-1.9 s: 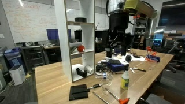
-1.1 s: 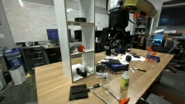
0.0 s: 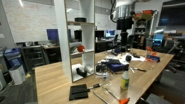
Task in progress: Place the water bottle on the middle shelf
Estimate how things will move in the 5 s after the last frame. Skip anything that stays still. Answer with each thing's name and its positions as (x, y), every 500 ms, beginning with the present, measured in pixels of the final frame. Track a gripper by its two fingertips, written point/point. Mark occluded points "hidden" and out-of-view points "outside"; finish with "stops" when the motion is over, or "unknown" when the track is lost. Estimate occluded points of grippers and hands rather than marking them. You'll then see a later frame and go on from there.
clear plastic water bottle: (103, 76) (103, 76) (103, 76) (103, 76) (103, 76) (104, 76) (104, 76) (104, 75) (104, 72) (104, 68) (104, 59)
gripper: (123, 48)/(123, 52) (115, 48)/(115, 52) (108, 57)/(108, 62) (106, 65)/(106, 69) (106, 71)/(106, 75) (105, 74)/(105, 78) (106, 75)/(106, 79) (107, 77)/(107, 81) (107, 79)/(107, 80) (108, 75)/(108, 75) (108, 64)/(108, 64)

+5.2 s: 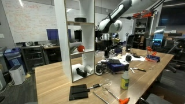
clear plastic water bottle: (104, 54) (101, 44) (95, 42) (90, 44) (89, 44) (88, 42) (88, 44) (87, 47) (87, 47) stops
gripper: (108, 59)/(108, 59) (105, 49)/(104, 50) (95, 45)/(94, 45) (91, 49)/(90, 49) (90, 48)/(89, 48) (89, 46)/(88, 46) (88, 48)/(87, 48) (91, 48)/(85, 49) (92, 47)/(85, 48) (94, 44)/(87, 46) (101, 43)/(93, 45)

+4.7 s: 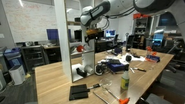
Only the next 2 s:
gripper: (97, 44)/(89, 45) (104, 42)/(96, 44) (113, 37)/(104, 38) (133, 36)/(126, 36) (142, 36)/(135, 35)

